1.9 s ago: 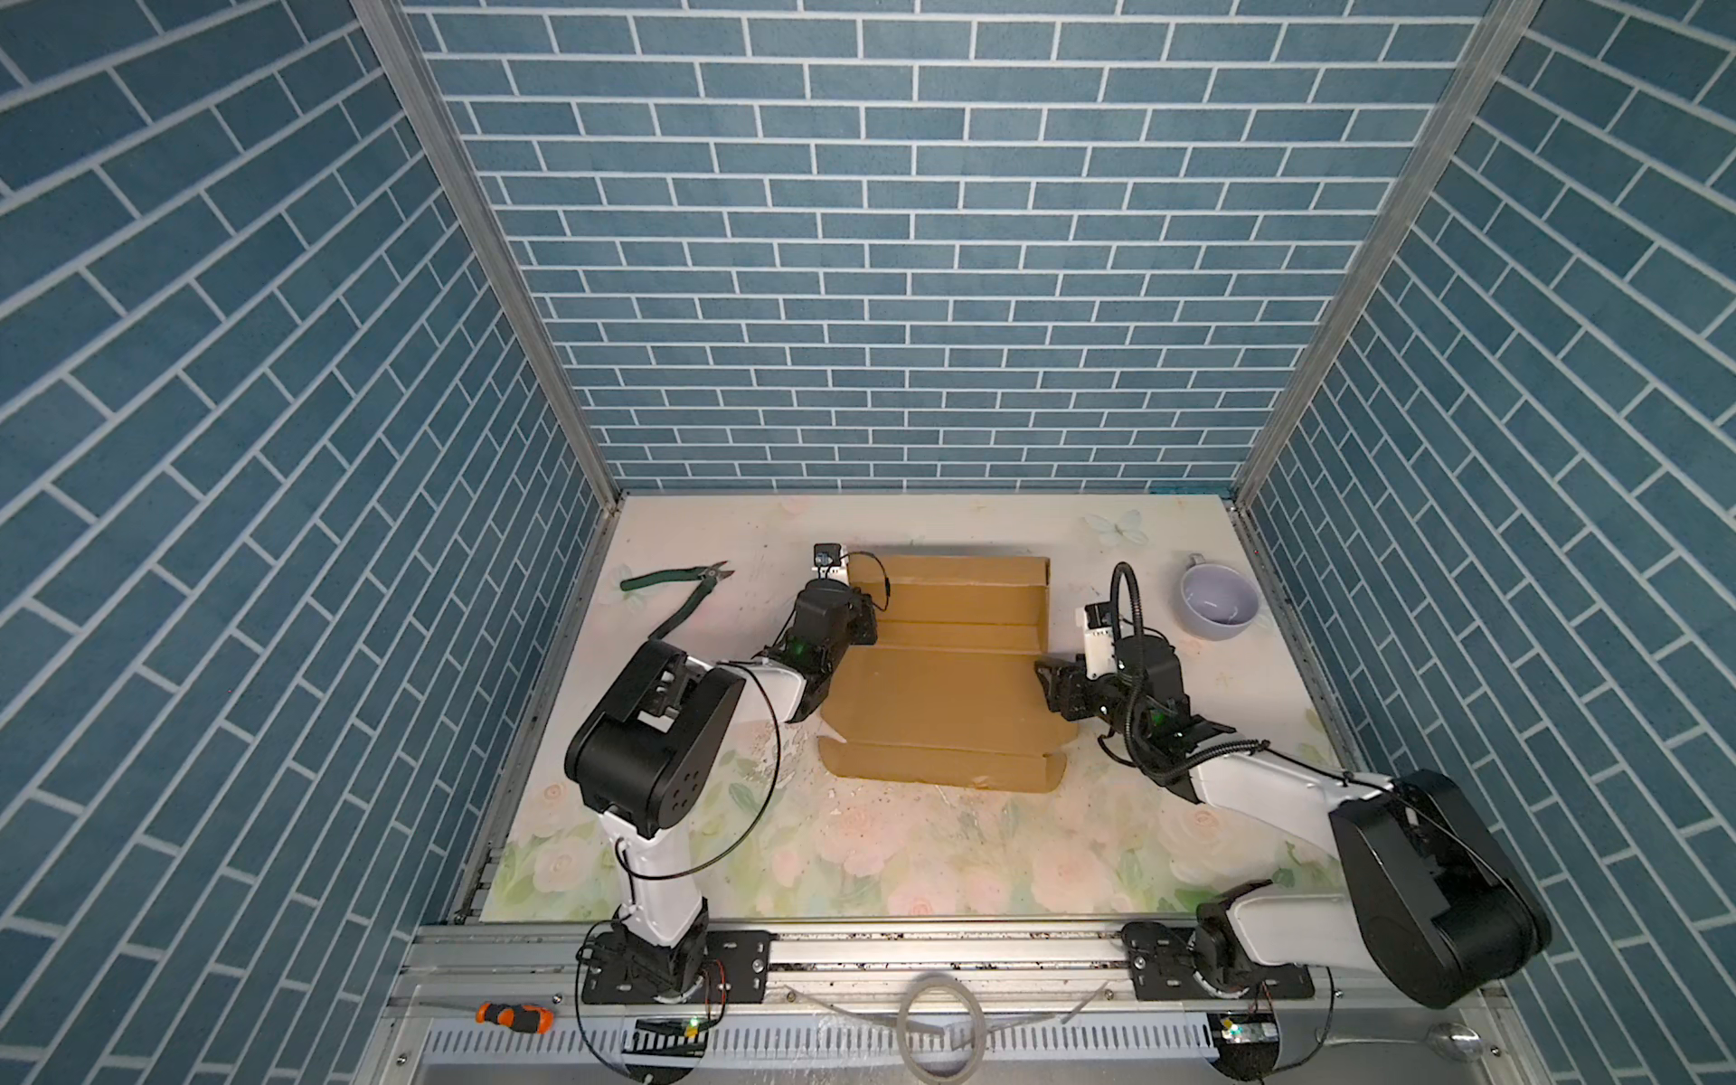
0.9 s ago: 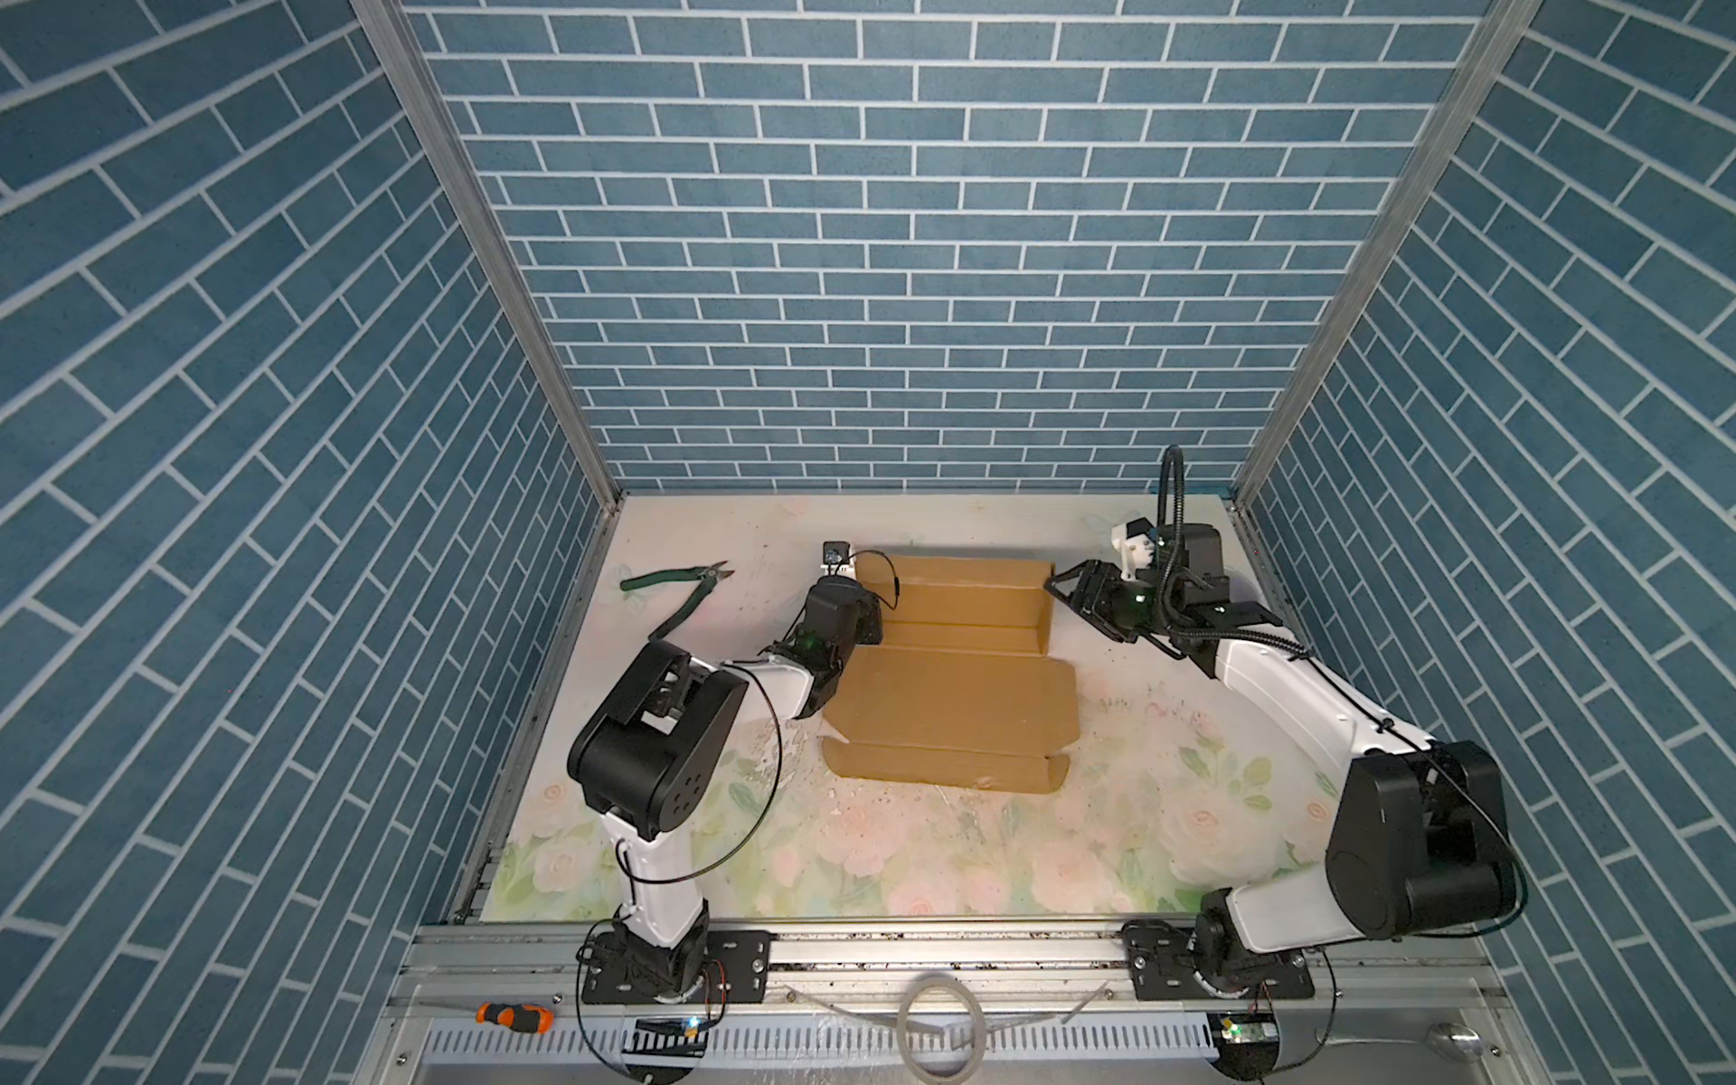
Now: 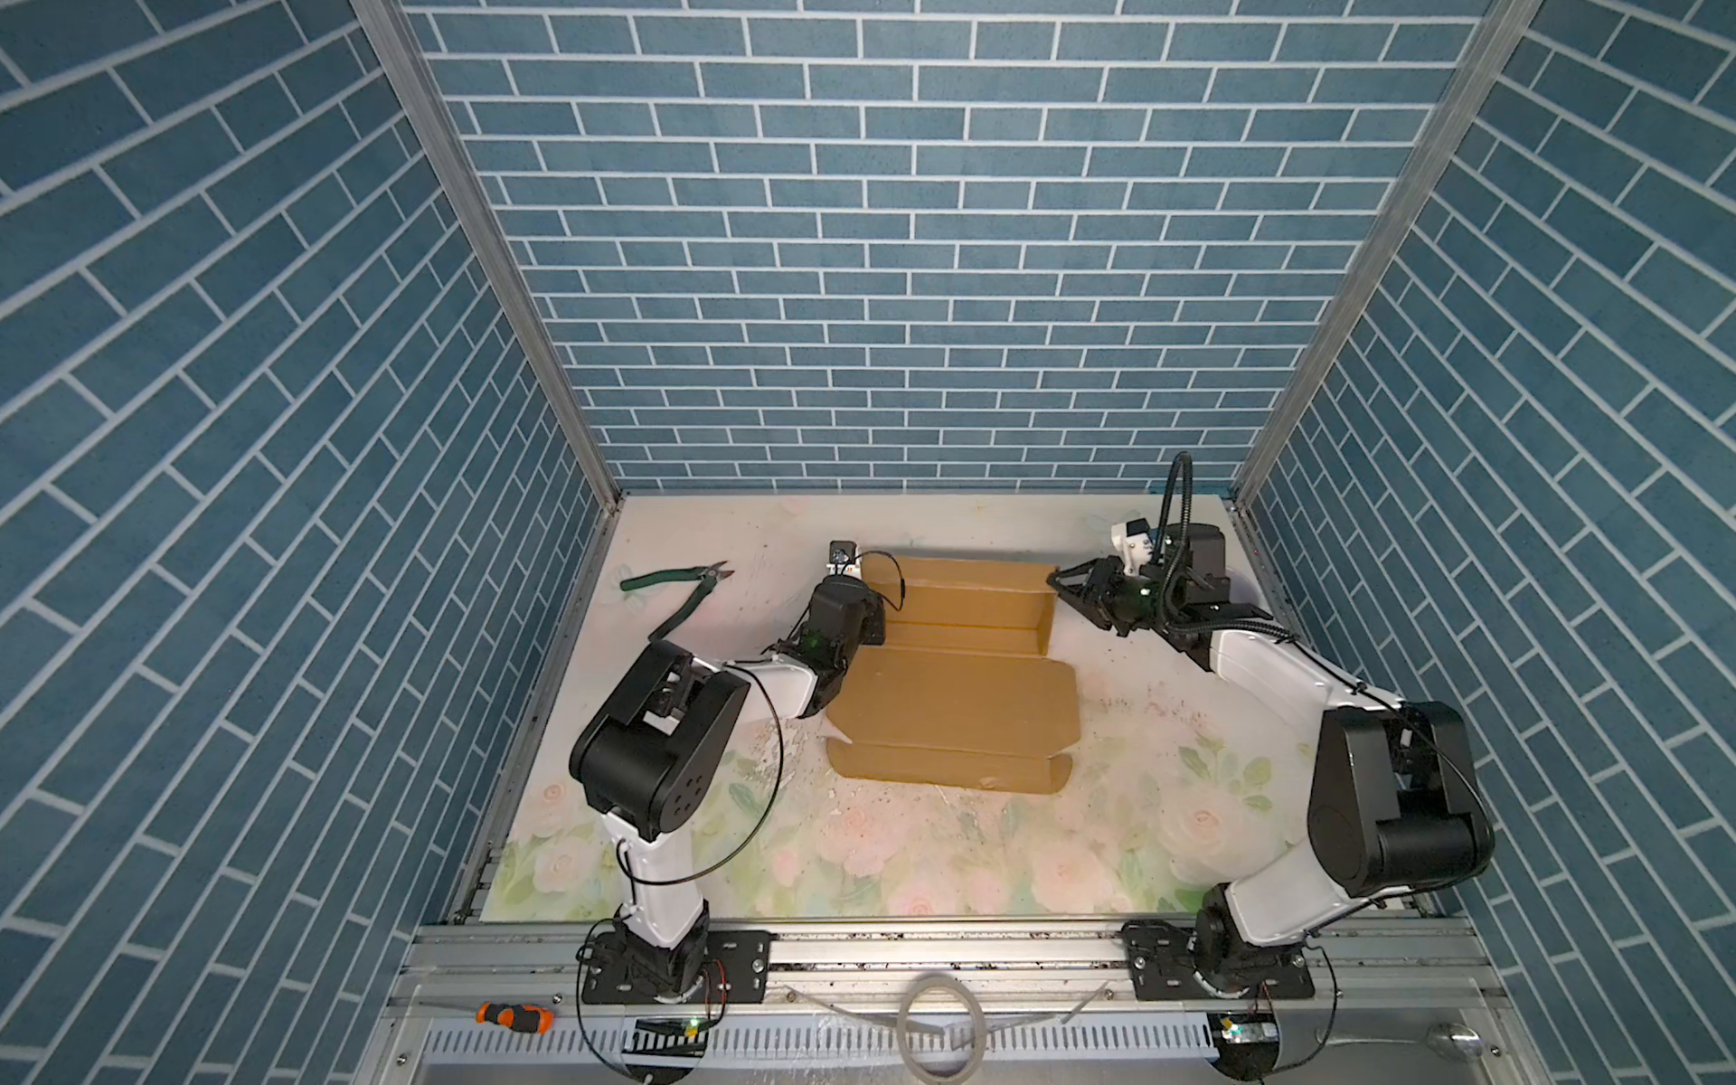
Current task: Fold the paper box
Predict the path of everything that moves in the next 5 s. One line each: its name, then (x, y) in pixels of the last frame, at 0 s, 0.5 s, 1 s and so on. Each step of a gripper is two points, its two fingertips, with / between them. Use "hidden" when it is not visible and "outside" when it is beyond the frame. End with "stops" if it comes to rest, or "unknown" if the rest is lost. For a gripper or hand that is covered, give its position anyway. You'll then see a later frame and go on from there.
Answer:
brown cardboard box: (949, 673) (960, 670) (960, 632) (938, 595) (947, 589) (941, 583) (933, 567) (923, 561) (951, 547) (936, 582) (944, 599)
robot's left gripper: (862, 596)/(865, 596) (868, 592)/(871, 592) (850, 607)/(852, 606) (843, 630)/(845, 628) (846, 638)/(848, 636) (854, 645)/(855, 643) (858, 648)/(864, 634) (851, 650)/(863, 622) (772, 613)/(801, 586) (743, 604)/(787, 586) (783, 589)/(826, 586)
robot's right gripper: (1048, 580)/(1056, 591) (1075, 564)/(1090, 588) (1119, 596)/(1142, 623) (1065, 624)/(1097, 647) (1026, 617)/(1062, 635) (990, 599)/(1021, 609) (996, 575)/(1005, 577) (1003, 566)/(1004, 566) (1011, 514)/(1012, 513) (1006, 537)/(1007, 537) (1009, 545)/(1009, 544)

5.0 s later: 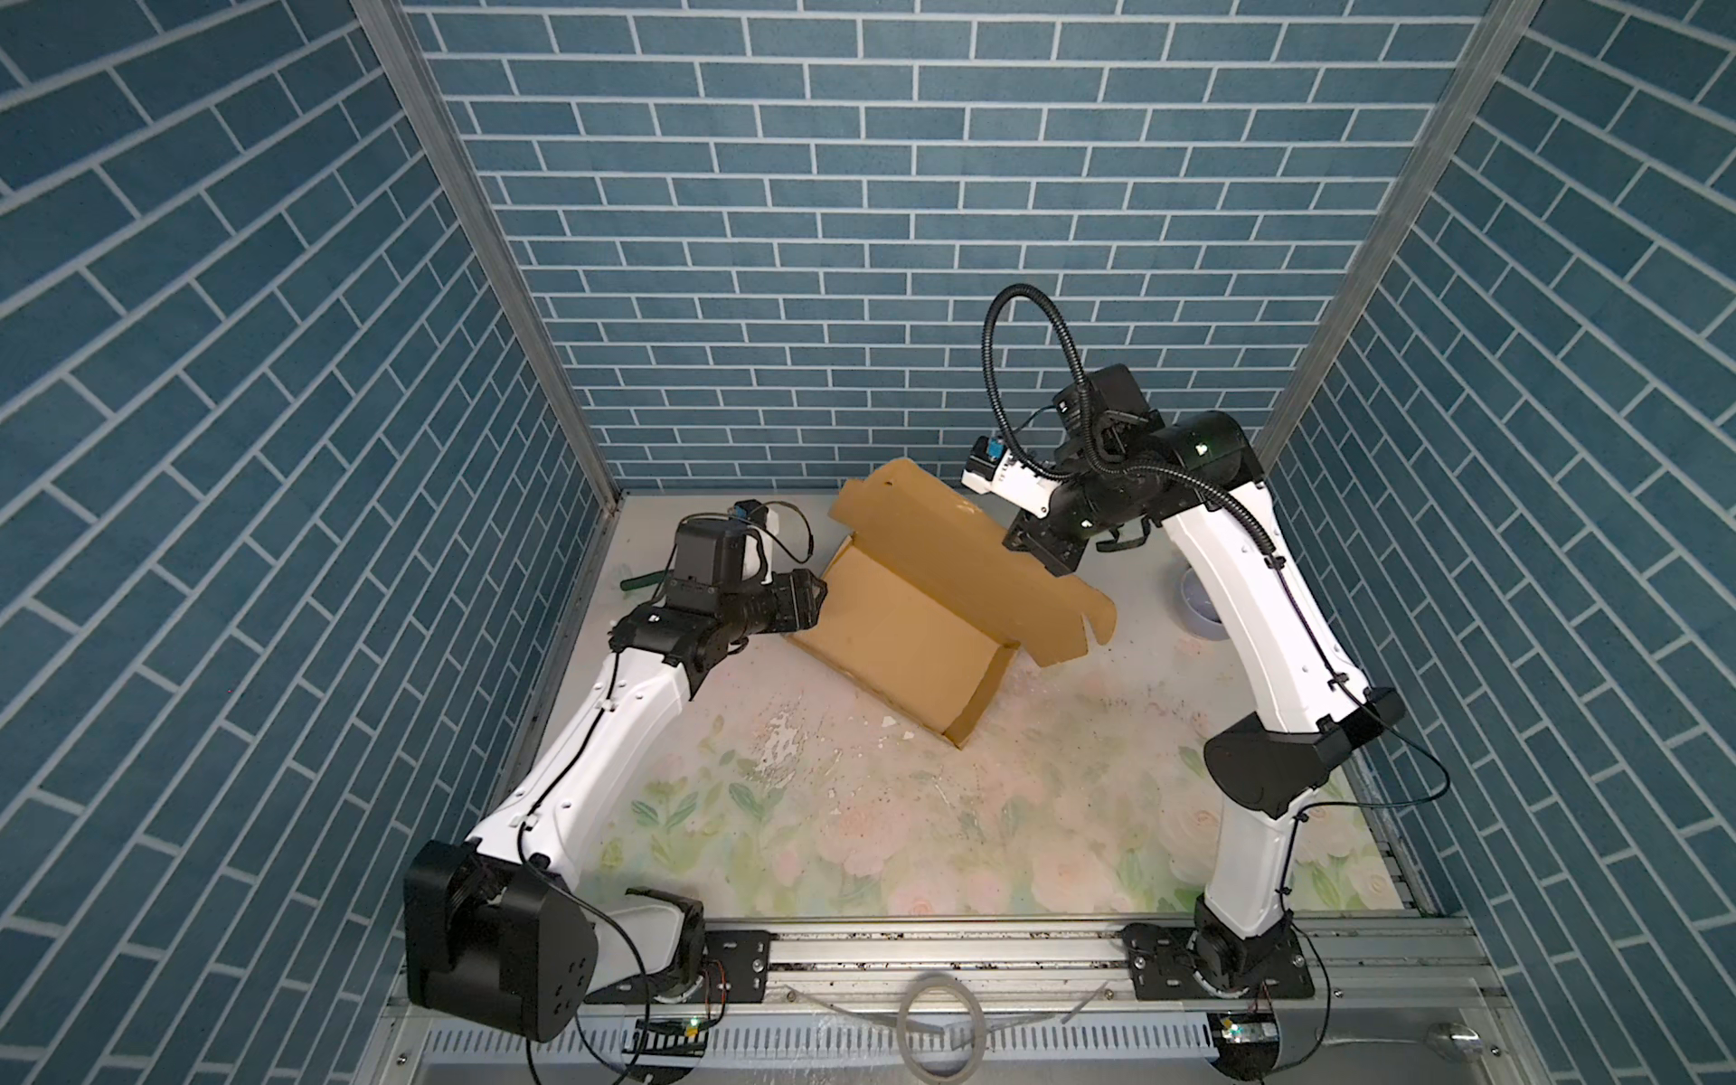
brown cardboard box: (944, 597) (947, 632) (938, 641) (929, 650) (925, 651) (930, 651) stops
robot's left gripper: (782, 590)/(825, 587) (790, 602)/(837, 605) (804, 652)/(844, 648) (811, 684)/(840, 678) (810, 687)/(837, 679) (829, 692)/(853, 684) (812, 685)/(848, 677) (742, 672)/(801, 661) (804, 701)/(849, 697) (765, 594)/(820, 596) (795, 562)/(848, 579)
robot's right gripper: (1009, 544)/(1009, 543) (1004, 559)/(1004, 558) (976, 565)/(976, 563) (951, 575)/(955, 558) (940, 533)/(957, 507) (1010, 618)/(1035, 609) (1064, 680)/(1089, 685) (1047, 691)/(1070, 700) (1033, 696)/(1053, 704) (1061, 658)/(1097, 660) (1050, 617)/(1091, 609)

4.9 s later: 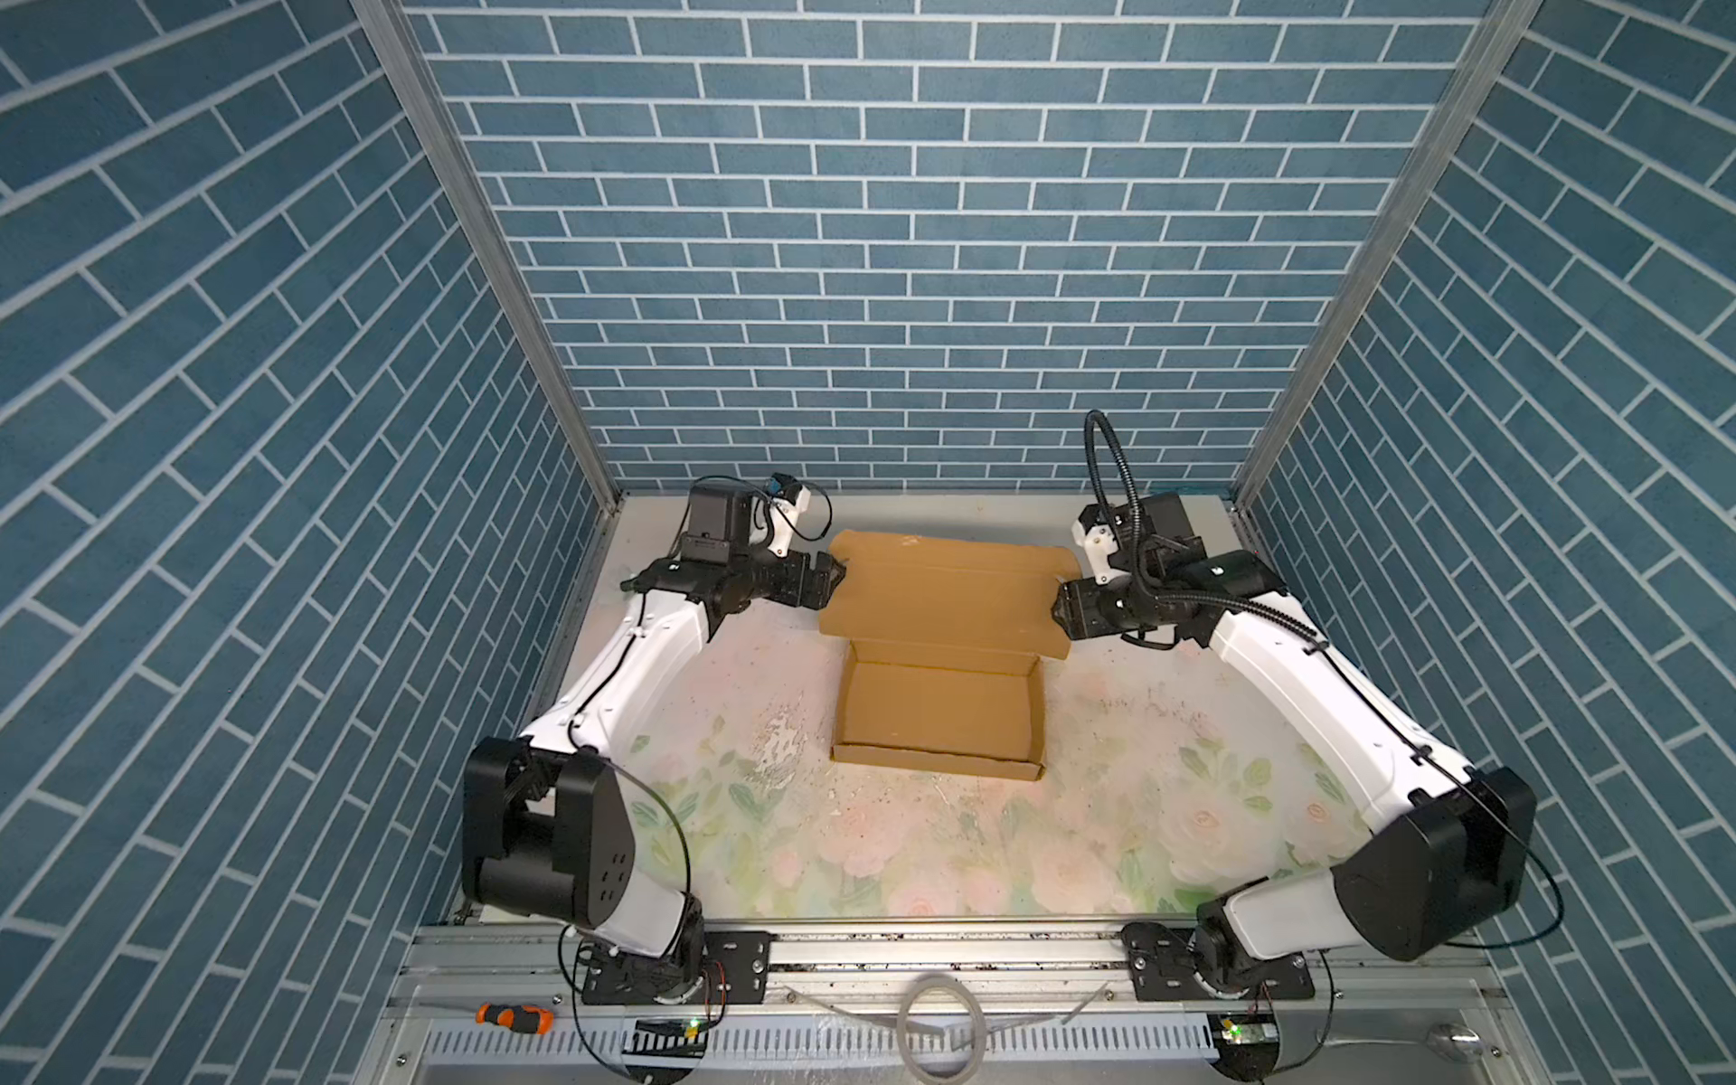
brown cardboard box: (944, 651) (944, 651) (941, 651) (941, 646) (945, 639) (949, 633) (954, 639) (957, 644) (965, 654) (974, 663) (983, 673)
robot's left gripper: (788, 555)/(843, 570) (804, 568)/(845, 581) (833, 578)/(854, 586) (842, 579)/(848, 581) (844, 588)/(846, 589) (845, 577)/(847, 578) (850, 572)/(852, 573) (855, 584)/(857, 584) (860, 586)/(863, 586) (874, 604)/(876, 604) (881, 615)/(883, 616)
robot's right gripper: (1056, 612)/(1098, 605) (1041, 621)/(1077, 613) (1045, 620)/(1071, 613) (1039, 602)/(1054, 597) (1041, 614)/(1047, 612) (1051, 595)/(1053, 595) (1061, 600)/(1062, 599) (1067, 610)/(1068, 610) (1069, 615)/(1070, 615) (1080, 629)/(1081, 629) (1087, 646)/(1088, 646)

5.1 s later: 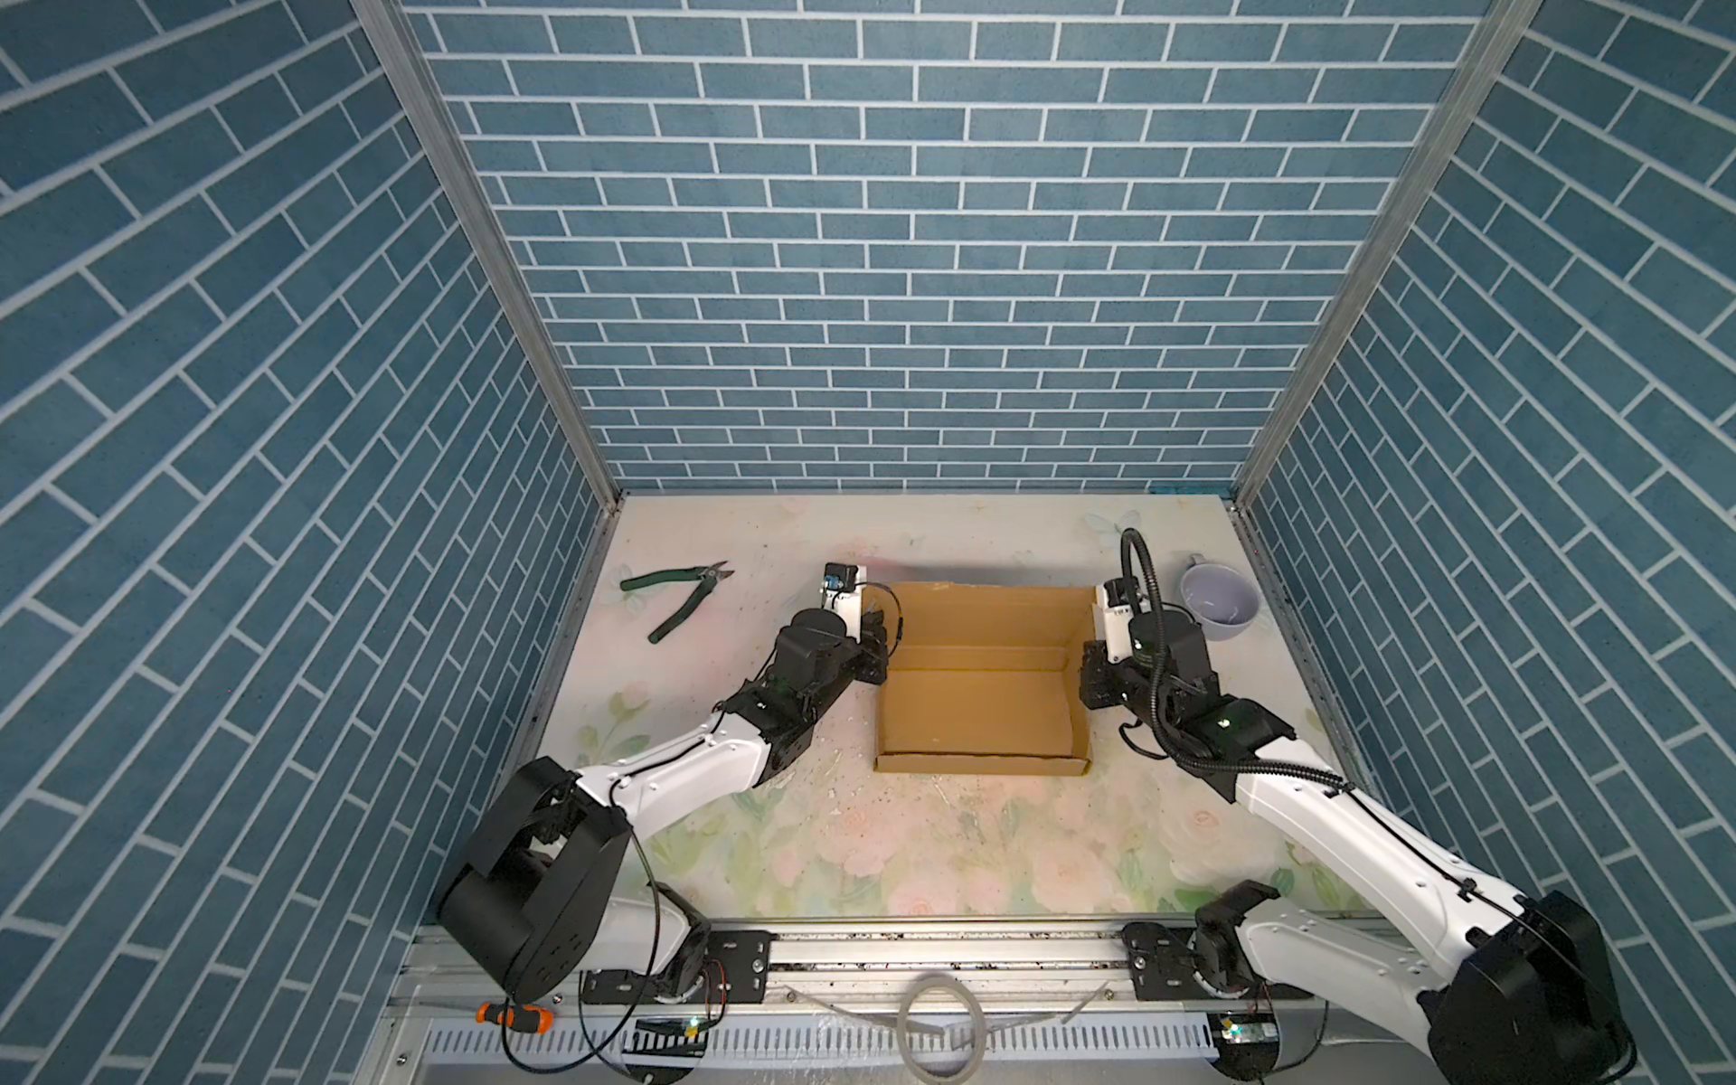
brown cardboard box: (985, 675) (985, 675) (980, 678) (977, 680) (976, 681) (975, 678) (988, 680) (994, 692) (999, 705) stops
robot's left gripper: (881, 615)/(883, 615) (886, 603)/(892, 604) (872, 624)/(898, 632) (855, 636)/(882, 644) (839, 654)/(868, 661) (870, 645)/(877, 647) (892, 654)/(897, 655) (892, 664)/(895, 665) (893, 684)/(895, 685) (886, 681)/(888, 682) (885, 671)/(887, 672)
robot's right gripper: (1085, 647)/(1086, 646) (1087, 640)/(1088, 640) (1084, 645)/(1085, 644) (1082, 644)/(1083, 644) (1080, 644)/(1081, 644) (1079, 644)/(1080, 643) (1086, 646)/(1087, 646) (1089, 652)/(1090, 652) (1085, 666)/(1093, 666) (1083, 697)/(1114, 693) (1105, 673)/(1141, 668)

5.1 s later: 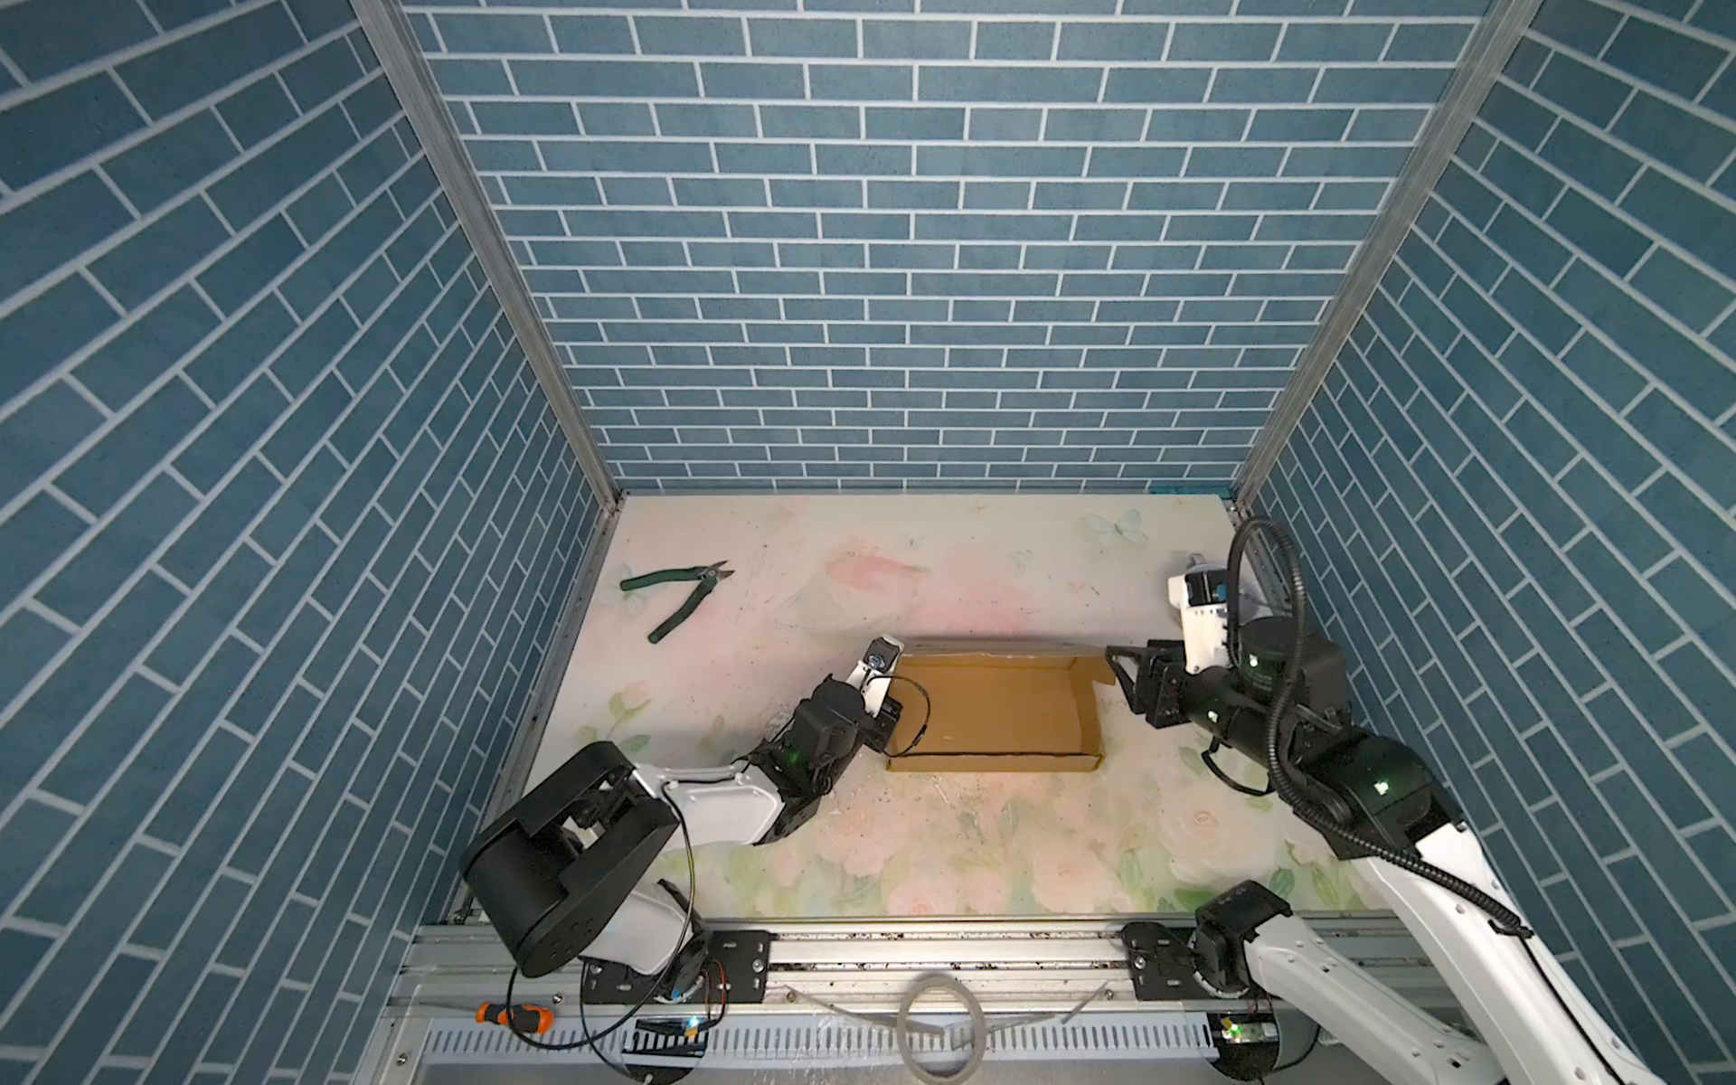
brown cardboard box: (995, 711) (993, 703) (987, 692) (990, 689) (996, 680) (1000, 677) stops
robot's left gripper: (885, 671)/(887, 672) (883, 669)/(884, 670) (880, 662)/(881, 663) (882, 658)/(884, 660) (879, 663)/(896, 673) (874, 662)/(904, 681) (847, 651)/(885, 675) (884, 576)/(917, 591) (916, 653)/(939, 661) stops
robot's right gripper: (1107, 650)/(1145, 644) (1041, 642)/(1078, 631) (1032, 671)/(1065, 648) (1025, 665)/(1051, 631) (1018, 664)/(1028, 645) (1017, 660)/(1023, 648) (1018, 668)/(1024, 656) (999, 731)/(1014, 697) (997, 716)/(1024, 692) (1022, 706)/(1045, 710) (1067, 672)/(1103, 687)

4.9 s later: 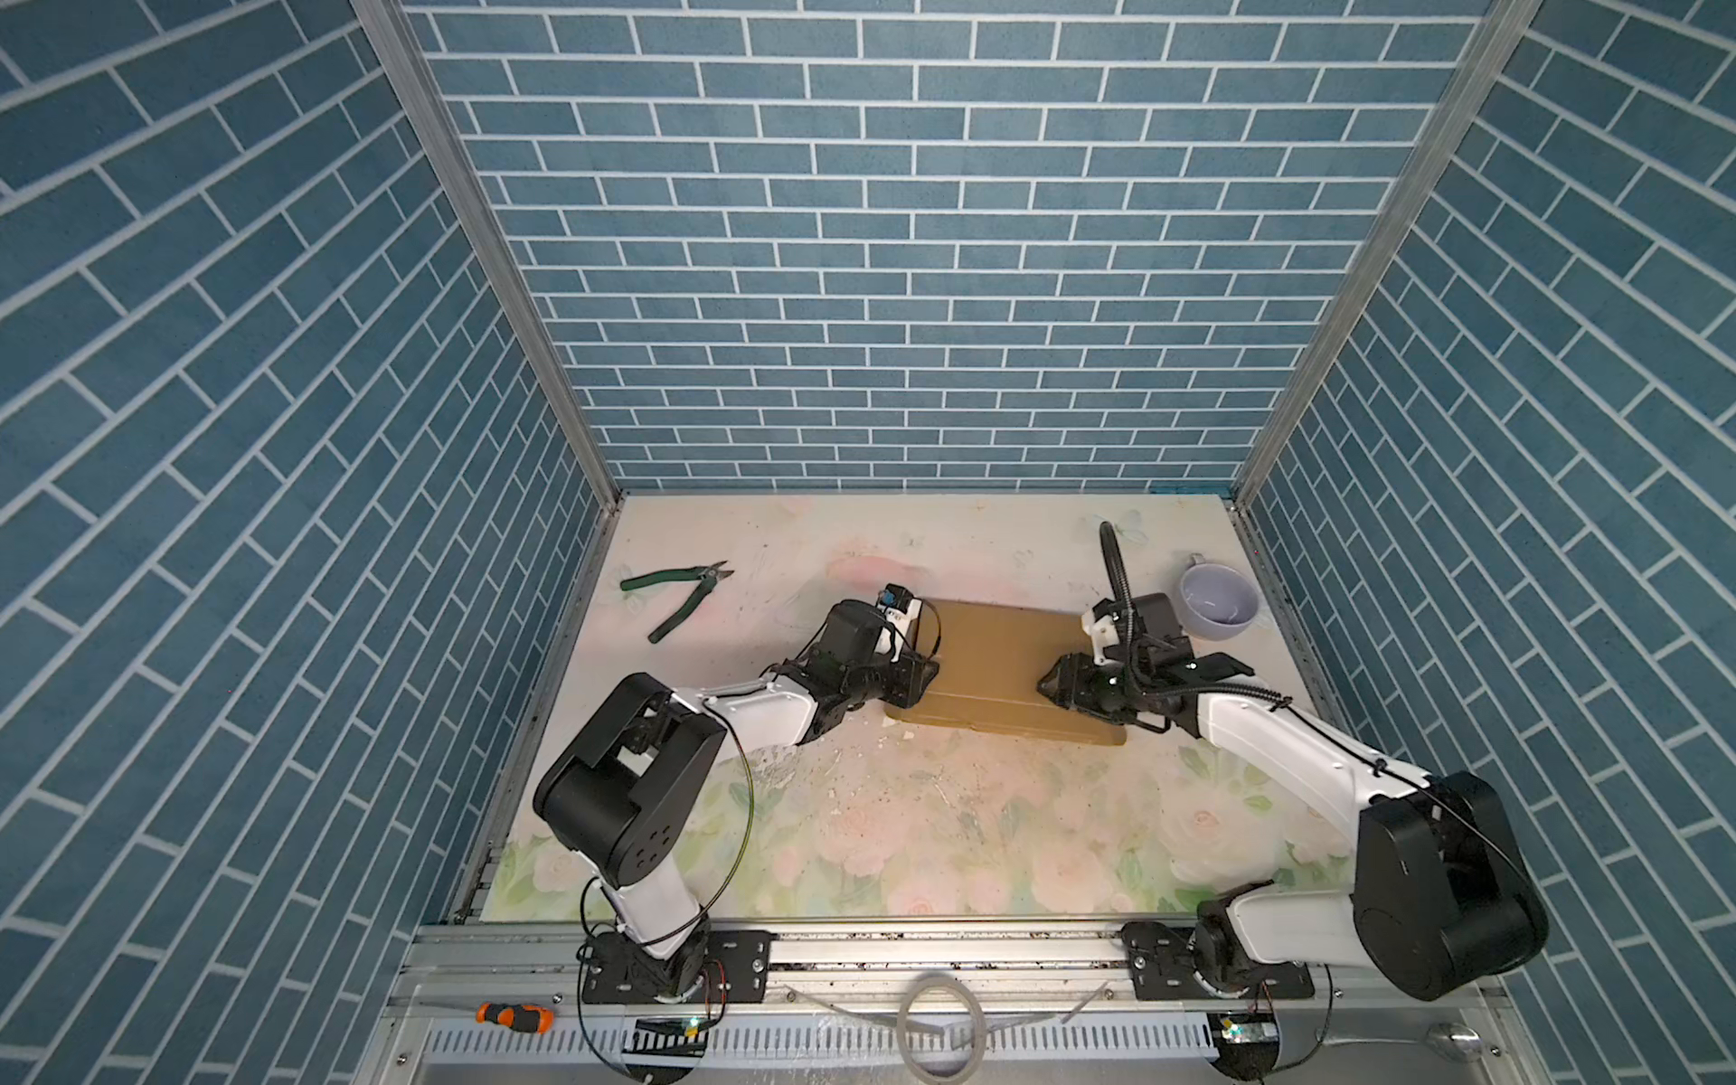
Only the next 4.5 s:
brown cardboard box: (1006, 667) (1006, 667) (1005, 664) (998, 662) (990, 662) (982, 662) (980, 663) (977, 663) (967, 658) (961, 654)
robot's left gripper: (914, 661)/(937, 669) (915, 663)/(938, 672) (912, 662)/(937, 671) (883, 621)/(919, 630) (895, 654)/(917, 657) (889, 651)/(905, 654) (881, 653)/(903, 657) (879, 653)/(898, 655) (867, 644)/(881, 644) (866, 642)/(879, 642)
robot's right gripper: (1042, 686)/(1072, 697) (1076, 680)/(1119, 696) (1073, 681)/(1097, 688) (1070, 677)/(1092, 683) (1059, 675)/(1079, 681) (1053, 676)/(1072, 682) (1046, 676)/(1076, 687) (1052, 683)/(1088, 714) (1042, 674)/(1069, 710) (1019, 669)/(1040, 701)

